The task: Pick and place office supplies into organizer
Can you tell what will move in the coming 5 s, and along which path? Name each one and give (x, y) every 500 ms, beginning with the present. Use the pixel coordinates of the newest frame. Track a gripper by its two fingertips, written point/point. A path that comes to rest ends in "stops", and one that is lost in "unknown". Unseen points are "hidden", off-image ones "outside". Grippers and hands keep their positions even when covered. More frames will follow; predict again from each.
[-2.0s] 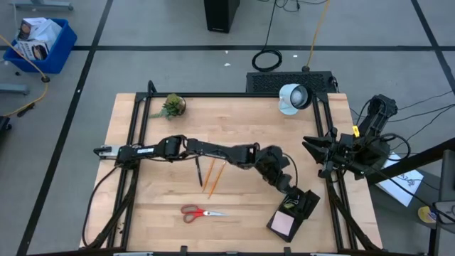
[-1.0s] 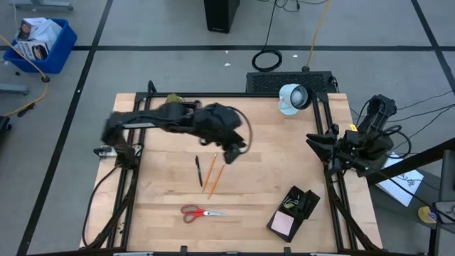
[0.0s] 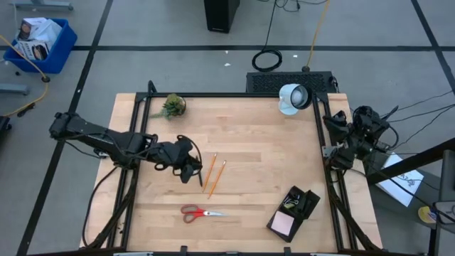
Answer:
red-handled scissors: (200, 213) (200, 213) (200, 213) (200, 213) (200, 213) (200, 213) (200, 213) (200, 212) (201, 210) (202, 208) (208, 204)
robot's left gripper: (201, 163)/(203, 166) (202, 161)/(203, 164) (193, 179)/(194, 182) (183, 186)/(184, 190) (186, 200)/(188, 208) (189, 203)/(191, 208) (189, 202)/(190, 207) (184, 202)/(186, 207) (185, 201)/(186, 206) (189, 201)/(189, 204) (190, 203)/(191, 204)
robot's right gripper: (324, 121)/(323, 117) (308, 129)/(309, 126) (302, 137)/(304, 134) (302, 138)/(303, 136) stops

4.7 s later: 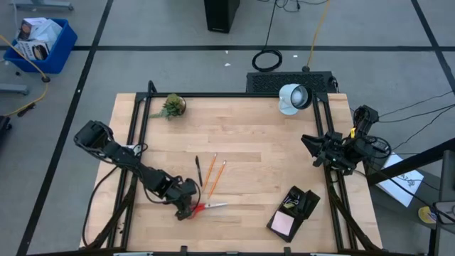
red-handled scissors: (202, 208) (212, 201) (222, 195) (230, 190) (230, 189) (230, 189) (230, 189) (230, 189) (231, 190) stops
robot's left gripper: (189, 202)/(189, 203) (195, 206)/(195, 206) (215, 201)/(215, 201) (222, 198)/(222, 198) (223, 197)/(224, 196) (224, 196)/(224, 196) stops
robot's right gripper: (300, 140)/(301, 138) (300, 140)/(301, 139) (301, 150)/(300, 147) (301, 158)/(300, 150) (267, 179)/(265, 170) (243, 198)/(239, 190) (235, 197)/(230, 189) (232, 197)/(227, 189) (229, 194)/(228, 192) (228, 192)/(228, 191) (231, 190)/(230, 189)

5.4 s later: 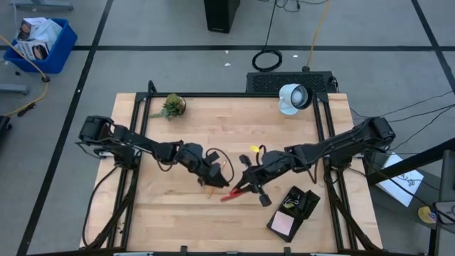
red-handled scissors: (237, 192) (246, 162) (241, 166) (235, 169) (253, 171) (271, 173) (287, 177) (293, 187) (295, 189) (296, 193) (299, 196)
robot's left gripper: (224, 188)/(229, 187) (228, 176)/(230, 175) (228, 175)/(229, 175) (230, 171)/(230, 171) (233, 163)/(233, 163) (234, 150)/(234, 150) (234, 144)/(234, 143) (234, 146)/(234, 146) (234, 144)/(234, 144) (234, 143)/(234, 143) (234, 149)/(234, 148)
robot's right gripper: (234, 192)/(233, 191) (245, 160)/(245, 158) (239, 164)/(239, 162) (234, 168)/(234, 166) (234, 166)/(234, 165) (262, 162)/(262, 160) (290, 175)/(290, 173) (299, 186)/(300, 185) (298, 186)/(299, 185) (300, 191)/(300, 190) (301, 192)/(301, 191)

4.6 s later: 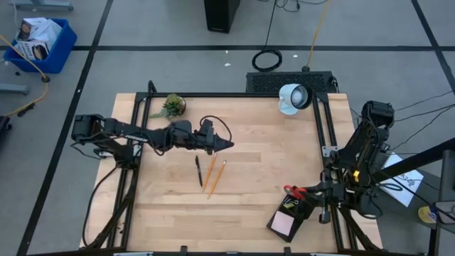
red-handled scissors: (296, 194) (300, 197) (303, 200) stops
robot's left gripper: (234, 145)/(234, 144) (234, 149)/(234, 148) (234, 144)/(234, 144) (234, 144)/(234, 144) (234, 146)/(234, 146) (234, 149)/(234, 149) (234, 149)/(234, 149) (234, 154)/(234, 154) (233, 157)/(234, 157) (233, 158)/(233, 158) (232, 162)/(232, 162)
robot's right gripper: (301, 192)/(301, 190) (301, 192)/(301, 191) (309, 197)/(308, 195) (311, 201)/(310, 195) (315, 202)/(314, 193) (314, 194)/(313, 185) (309, 178)/(310, 171) (303, 164)/(303, 163) (297, 165)/(297, 165) (259, 159)/(259, 159) (284, 179)/(284, 179)

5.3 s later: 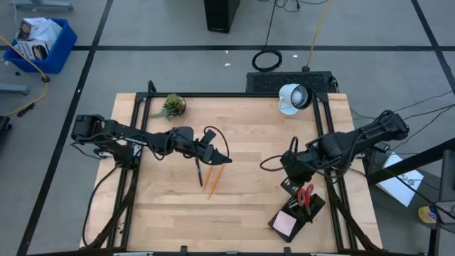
robot's left gripper: (232, 161)/(232, 161) (232, 161)/(232, 161) (232, 157)/(233, 158) (225, 173)/(225, 173) (212, 189)/(215, 190) (218, 178)/(222, 177) (217, 183)/(222, 184) (217, 189)/(223, 191) (211, 188)/(217, 190) (209, 190)/(215, 193) (212, 191)/(213, 192)
robot's right gripper: (291, 186)/(291, 186) (303, 195)/(303, 195) (291, 188)/(291, 188) (270, 162)/(270, 162) (263, 166)/(264, 164) (271, 153)/(271, 152) (271, 133)/(271, 133) (271, 123)/(271, 122) stops

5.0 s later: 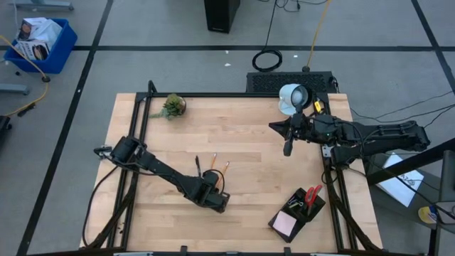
orange pencil: (219, 180) (223, 173) (233, 164) (245, 164) (249, 163) (253, 162) (257, 160) (259, 155) (266, 151) (304, 160) (337, 165)
robot's left gripper: (212, 191)/(213, 192) (219, 184)/(219, 184) (230, 176)/(231, 176) (241, 175)/(241, 175) (249, 172)/(249, 173) (252, 173)/(252, 173) (252, 172)/(252, 172) (255, 171)/(256, 171) (254, 171)/(257, 173) (234, 139)/(235, 142) (220, 128)/(223, 130)
robot's right gripper: (269, 124)/(269, 124) (267, 126)/(267, 125) (262, 140)/(262, 140) (266, 140)/(267, 141) (265, 143)/(266, 145) (261, 142)/(263, 144) (259, 143)/(260, 144) (259, 141)/(259, 141) (270, 132)/(270, 132) (312, 140)/(311, 140) (352, 145)/(351, 144)

